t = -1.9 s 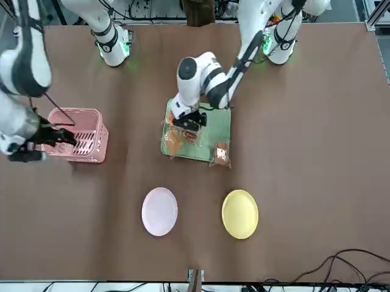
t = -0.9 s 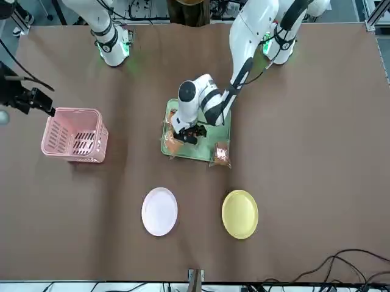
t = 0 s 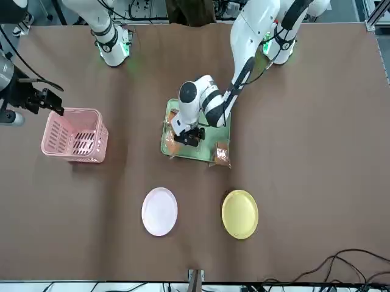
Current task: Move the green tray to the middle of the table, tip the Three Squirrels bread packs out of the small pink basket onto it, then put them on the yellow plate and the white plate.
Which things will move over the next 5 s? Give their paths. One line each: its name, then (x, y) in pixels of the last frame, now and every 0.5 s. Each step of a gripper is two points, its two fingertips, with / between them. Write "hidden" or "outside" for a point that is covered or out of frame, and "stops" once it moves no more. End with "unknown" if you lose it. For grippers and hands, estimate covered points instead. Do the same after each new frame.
wrapped bread pack: (221, 154) (221, 154) (221, 151) (220, 145) stops
wrapped bread pack: hidden hidden (202, 129) (208, 121) (213, 117) (217, 116) (220, 115) stops
right gripper: (187, 136)/(200, 136) (190, 136)/(203, 136) (196, 128)/(209, 128) (203, 120)/(215, 119) (207, 117)/(220, 116) (211, 116)/(224, 115) (213, 116)/(228, 114) (207, 116)/(223, 114) (188, 116)/(206, 114) (176, 116)/(193, 114) (169, 117)/(185, 114)

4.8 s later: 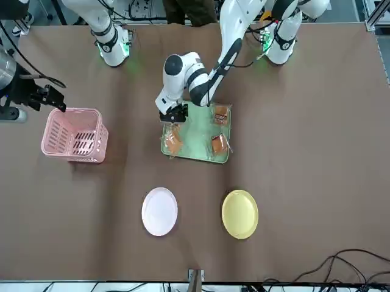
right gripper: (169, 116)/(185, 114) (169, 118)/(185, 116) (169, 118)/(184, 116) (169, 118)/(184, 116) (169, 114)/(183, 112) (170, 111)/(185, 110) (174, 114)/(191, 112) (195, 126)/(212, 123) (216, 137)/(233, 134) (247, 140)/(257, 133) (290, 128)/(289, 116)

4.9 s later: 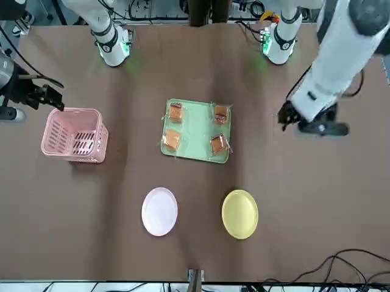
left gripper: (63, 110)/(62, 98) (66, 111)/(65, 98) (100, 130)/(100, 117) (133, 143)/(134, 131) (160, 145)/(162, 133) (173, 146)/(176, 135) (174, 148)/(179, 136) stops
right gripper: (283, 130)/(282, 118) (316, 120)/(317, 107) (293, 128)/(294, 115) (247, 140)/(249, 128) (212, 146)/(221, 138) (208, 149)/(226, 145) (208, 148)/(227, 145) (208, 148)/(228, 145) (210, 149)/(228, 146) (212, 149)/(228, 146) (213, 148)/(228, 145)

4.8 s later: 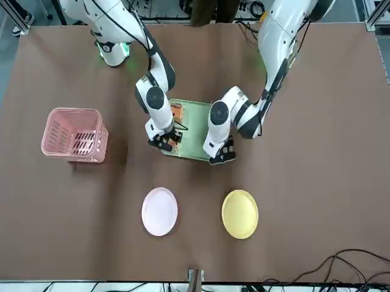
wrapped bread pack: hidden hidden hidden (220, 144) (220, 144) (220, 146) (221, 149) (231, 164) (248, 190) (248, 204) (244, 215)
wrapped bread pack: (172, 142) (170, 146) (169, 151) (167, 155) (157, 170) (152, 186) (155, 204) (157, 210) stops
left gripper: (174, 147)/(179, 137) (172, 151)/(177, 142) (171, 155)/(175, 146) (169, 159)/(174, 150) (157, 174)/(162, 164) (152, 190)/(157, 180) (157, 209)/(161, 198) (158, 215)/(162, 204) (157, 220)/(165, 205) (158, 201)/(167, 187) (159, 176)/(170, 164)
right gripper: (213, 149)/(229, 146) (213, 148)/(228, 144) (213, 146)/(228, 143) (213, 145)/(227, 141) (213, 146)/(227, 142) (214, 147)/(228, 143) (215, 150)/(229, 146) (225, 164)/(240, 161) (241, 190)/(256, 188) (241, 203)/(256, 201) (237, 211)/(252, 210)

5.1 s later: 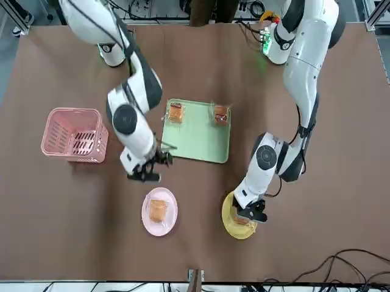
wrapped bread pack: (221, 114) (221, 114) (221, 114) hidden (221, 114) (221, 115) (221, 116) (221, 120) (221, 125) (230, 142) (248, 170)
wrapped bread pack: (175, 113) (175, 113) (175, 113) (175, 113) (175, 113) (176, 113) (176, 114) (174, 124) (166, 150) (153, 182) (151, 205)
left gripper: (160, 172)/(170, 159) (170, 127)/(183, 121) (171, 116)/(186, 112) (170, 115)/(185, 111) (171, 115)/(186, 112) (171, 115)/(185, 112) (172, 115)/(185, 112) (171, 125)/(183, 121) (162, 150)/(174, 145) (150, 181)/(162, 177) (148, 204)/(159, 199)
right gripper: (236, 213)/(251, 212) (234, 209)/(253, 212) (223, 179)/(244, 176) (212, 132)/(232, 129) (211, 116)/(231, 115) (212, 115)/(230, 114) (212, 115)/(229, 115) (213, 117)/(229, 117) (213, 122)/(229, 122) (223, 138)/(238, 138) (241, 164)/(256, 165)

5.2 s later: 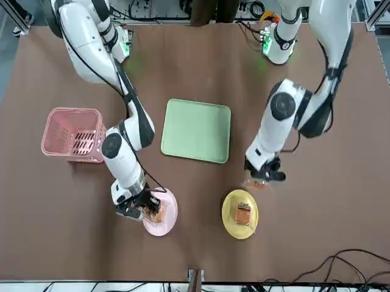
wrapped bread pack: (257, 181) (253, 196) (249, 210) (246, 219) (245, 219) (245, 218) (245, 217) stops
left gripper: (149, 212)/(159, 206) (150, 214)/(160, 209) (151, 216)/(161, 211) (151, 217)/(162, 214) (150, 217)/(164, 215) (149, 215)/(165, 213) (148, 213)/(165, 210) (147, 212)/(164, 210) (119, 189)/(129, 183) (90, 165)/(95, 155) (67, 147)/(67, 133)
right gripper: (249, 175)/(264, 176) (245, 189)/(260, 191) (241, 203)/(257, 205) (238, 212)/(254, 214) (236, 211)/(254, 214) (235, 210)/(255, 214) (235, 209)/(256, 214) (243, 199)/(264, 204) (273, 183)/(287, 181) (303, 167)/(309, 157) (327, 154)/(327, 138)

